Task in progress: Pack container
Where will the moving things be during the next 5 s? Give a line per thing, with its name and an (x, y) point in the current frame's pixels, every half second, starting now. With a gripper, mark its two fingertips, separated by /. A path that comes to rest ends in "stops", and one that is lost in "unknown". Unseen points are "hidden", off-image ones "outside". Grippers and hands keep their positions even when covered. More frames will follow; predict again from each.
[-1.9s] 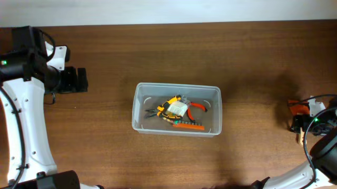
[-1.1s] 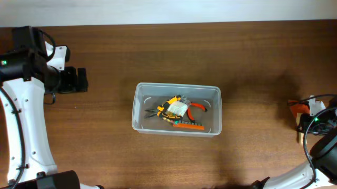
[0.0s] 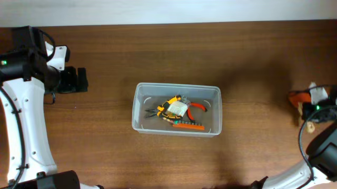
orange scraper with wooden handle: (303, 110) (277, 72) (223, 67) (188, 84) (180, 97) (181, 108) stops
robot's right gripper: (302, 119)/(306, 119) (280, 80)/(283, 79) (229, 75)/(232, 73) (192, 91)/(193, 88) (188, 104)/(189, 101) (188, 113)/(188, 110) (188, 115)/(191, 98) (184, 86)/(199, 64) (250, 71)/(286, 59) (253, 99)/(288, 97) (220, 119)/(244, 113)

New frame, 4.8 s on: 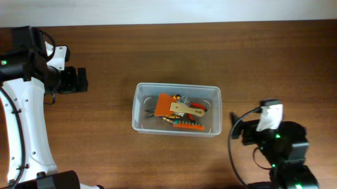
robot's left gripper: (56, 87)/(87, 83) (56, 87)/(87, 83) (56, 87)/(87, 83) (56, 87)/(87, 83) (56, 87)/(87, 83) (56, 87)/(87, 83) (56, 87)/(87, 83) (56, 87)/(87, 83) (56, 87)/(87, 83) (62, 75)/(98, 79) (58, 96)/(99, 102)
robot's right gripper: (231, 114)/(259, 109) (218, 120)/(242, 113) (223, 118)/(247, 112) (234, 120)/(264, 113) (232, 114)/(261, 107) (227, 119)/(254, 114) stops

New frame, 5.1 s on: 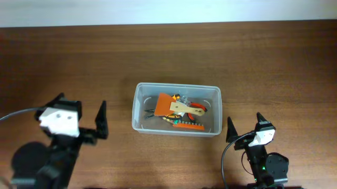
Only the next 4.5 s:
robot's left gripper: (63, 93)/(103, 99) (77, 98)/(111, 102) (68, 114)/(101, 111) (69, 115)/(101, 112) (77, 122)/(106, 118) (80, 121)/(109, 119) stops

